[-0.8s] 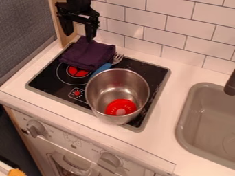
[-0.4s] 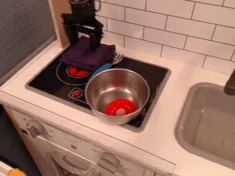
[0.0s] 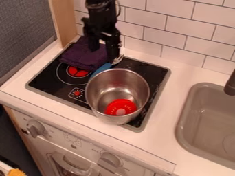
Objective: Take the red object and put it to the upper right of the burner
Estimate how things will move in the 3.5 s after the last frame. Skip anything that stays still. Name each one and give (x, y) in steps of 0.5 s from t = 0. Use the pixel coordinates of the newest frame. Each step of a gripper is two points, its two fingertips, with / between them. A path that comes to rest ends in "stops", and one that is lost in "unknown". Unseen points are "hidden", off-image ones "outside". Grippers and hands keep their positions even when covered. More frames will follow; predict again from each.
red toy tomato half: (121, 109) (121, 109) (121, 109) (122, 110) (117, 108) (131, 78) (146, 63) (150, 66)
black robot gripper: (94, 51)/(112, 62) (104, 68)/(120, 83) (115, 86)/(128, 104) (115, 96)/(126, 114) (110, 100)/(119, 113) (123, 70)/(132, 81) (139, 55)/(148, 65) (143, 60)/(152, 68)

